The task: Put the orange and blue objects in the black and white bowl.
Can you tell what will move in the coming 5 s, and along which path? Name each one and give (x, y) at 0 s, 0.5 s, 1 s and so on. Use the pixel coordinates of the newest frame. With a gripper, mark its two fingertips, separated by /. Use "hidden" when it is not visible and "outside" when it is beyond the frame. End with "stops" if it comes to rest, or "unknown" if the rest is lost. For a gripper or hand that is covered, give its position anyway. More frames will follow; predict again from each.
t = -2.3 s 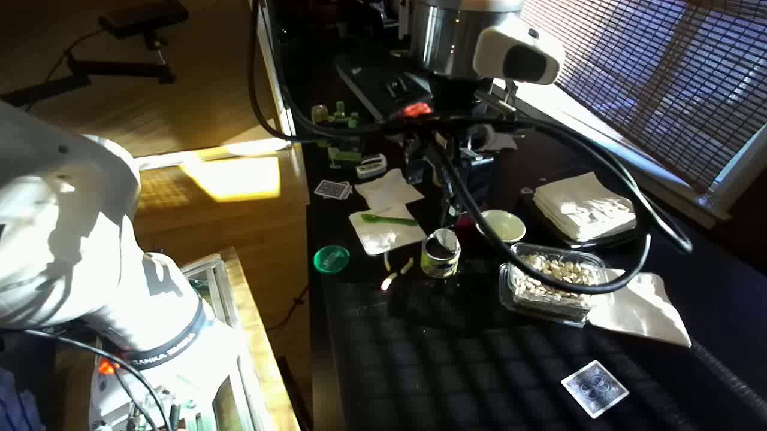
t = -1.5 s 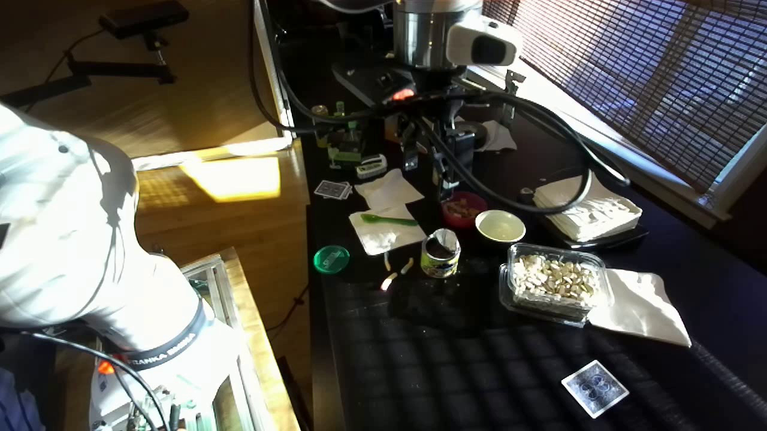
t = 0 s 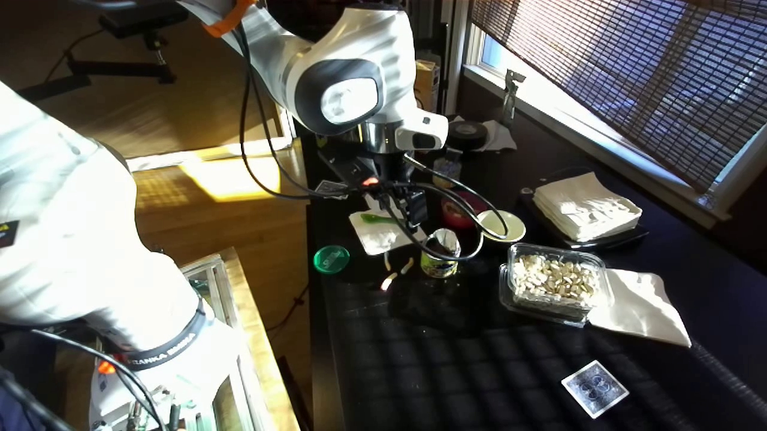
pink and yellow gummy worm: (388, 281) (388, 281) (388, 281) (388, 281) (388, 281) (388, 281) (388, 281) hidden hidden (394, 279) (397, 263)
gripper: (413, 232)/(388, 209) (406, 240)/(384, 216) (393, 259)/(372, 234) (387, 277)/(364, 252) (389, 284)/(365, 260) (396, 288)/(372, 264) (400, 292)/(377, 269) (398, 286)/(387, 276) (398, 283)/(396, 281) (401, 282)/(399, 281) (405, 263)/(403, 262)

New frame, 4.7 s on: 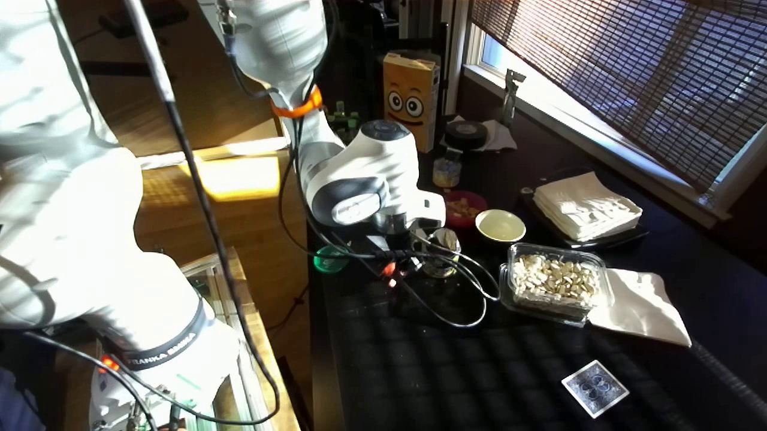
pink and yellow gummy worm: (394, 279) (400, 250) (423, 211) (436, 203) (443, 201) (468, 192) (488, 193) (503, 196) (501, 211) (499, 225) (497, 236)
gripper: (402, 276)/(401, 275) (407, 250)/(405, 249) (429, 210)/(427, 209) (442, 203)/(440, 202) (449, 200)/(447, 199) (473, 190)/(471, 189) (494, 190)/(492, 189) (509, 193)/(507, 193) (514, 194)/(512, 194) (525, 197)/(505, 194) (537, 192)/(498, 186)

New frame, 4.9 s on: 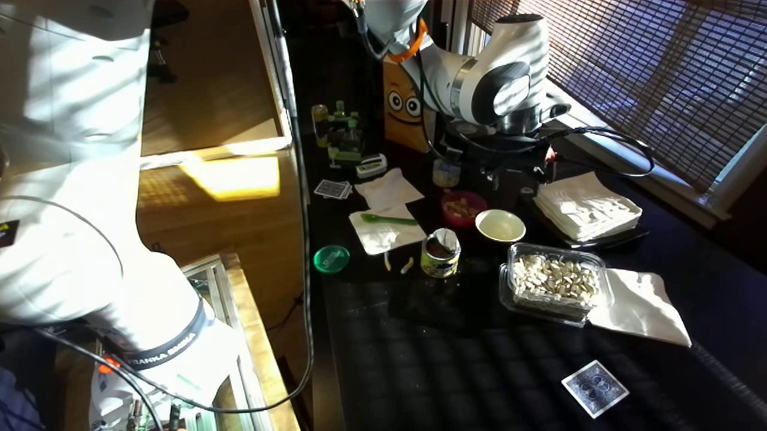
gripper: (537, 194)/(499, 189) (508, 173)/(469, 167) (450, 169)/(413, 158) (416, 189)/(379, 179) (408, 209)/(371, 205) (402, 218)/(365, 217) (399, 222)/(362, 221) (398, 226)/(362, 230) (399, 243)/(364, 248) (402, 251)/(367, 256) (404, 255)/(369, 259)

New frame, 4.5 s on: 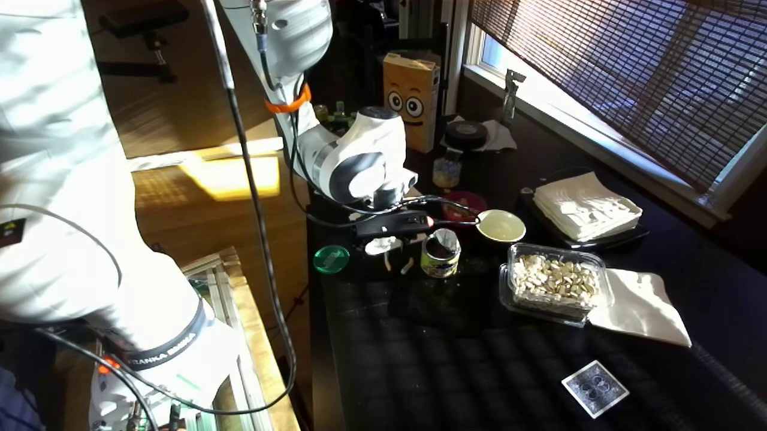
orange and blue gummy worm: (387, 261) (387, 261) (387, 261) (388, 261) (389, 260) (390, 256) (389, 239) (415, 219) (448, 202) (476, 199) (496, 212)
gripper: (402, 251)/(367, 255) (403, 255)/(368, 259) (403, 258)/(374, 261) (398, 258)/(386, 260) (391, 254)/(388, 255) (393, 250)/(391, 250) (391, 235)/(388, 235) (418, 212)/(416, 212) (454, 196)/(451, 195) (482, 192)/(480, 192) (503, 205)/(501, 205)

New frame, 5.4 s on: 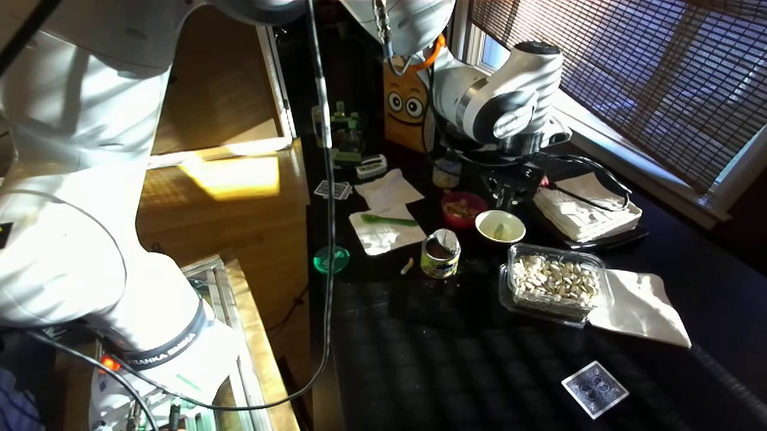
gripper: (511, 208)/(502, 205) (511, 196)/(482, 189) (476, 186)/(438, 184) (430, 209)/(392, 204) (398, 226)/(363, 214) (391, 236)/(359, 224) (408, 244)/(376, 233) (403, 266)/(373, 251) (408, 271)/(379, 254) (416, 273)/(387, 256) (415, 269)/(400, 260)

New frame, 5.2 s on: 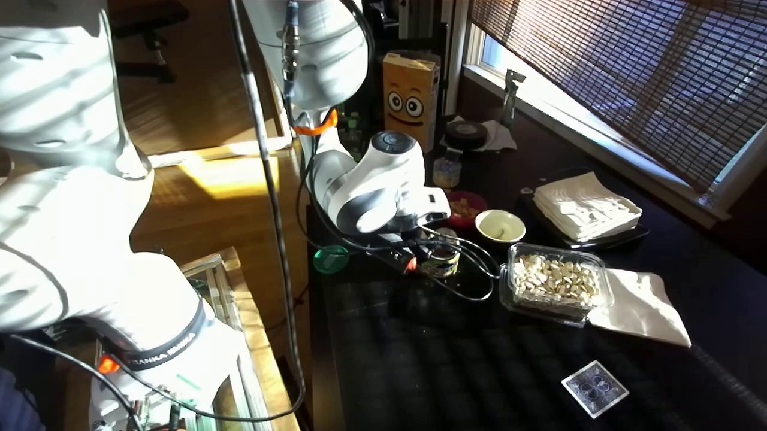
orange and blue gummy worm: hidden hidden hidden (404, 229) (431, 211) (457, 199) (482, 200) (498, 211) (493, 230) stops
gripper: (413, 266)/(404, 261) (407, 258)/(405, 257) (397, 245)/(395, 244) (400, 222)/(398, 222) (426, 203)/(424, 202) (463, 200)/(461, 199) (486, 200)/(484, 199) (503, 209)/(501, 208) (521, 218)/(504, 215) (534, 213)/(497, 207) (520, 206)/(482, 196)

